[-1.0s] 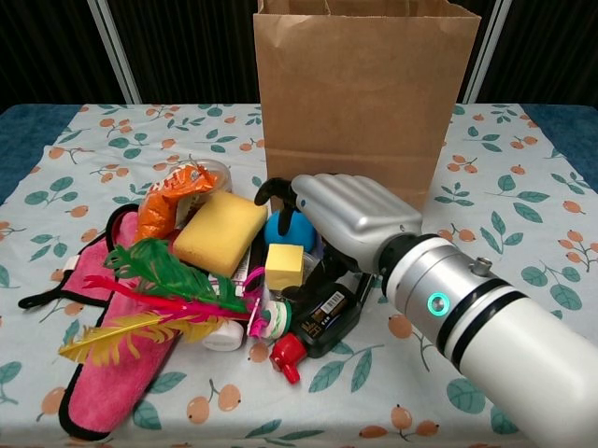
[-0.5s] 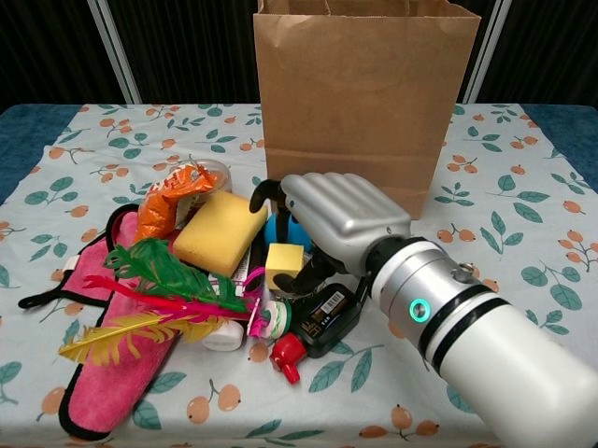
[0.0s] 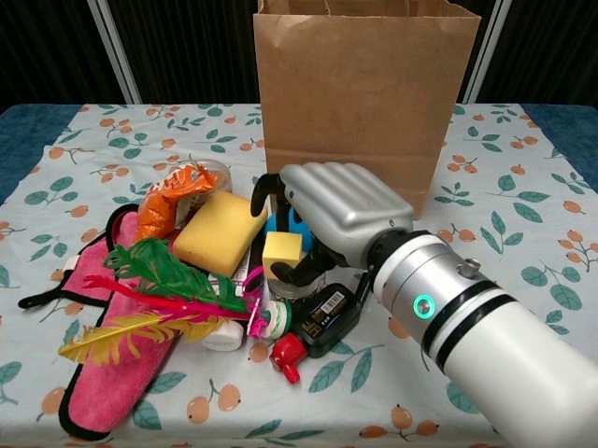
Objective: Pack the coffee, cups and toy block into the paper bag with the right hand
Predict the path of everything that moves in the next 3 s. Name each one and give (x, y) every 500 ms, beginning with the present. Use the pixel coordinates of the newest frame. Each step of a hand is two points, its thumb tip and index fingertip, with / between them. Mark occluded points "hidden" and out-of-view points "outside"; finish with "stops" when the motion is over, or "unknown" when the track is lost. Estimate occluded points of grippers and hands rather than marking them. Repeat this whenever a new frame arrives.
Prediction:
yellow toy block: (281, 256) (221, 85) hidden hidden hidden hidden hidden
robot hand: (274, 268)/(282, 233) (209, 98)/(234, 56) outside outside outside outside outside

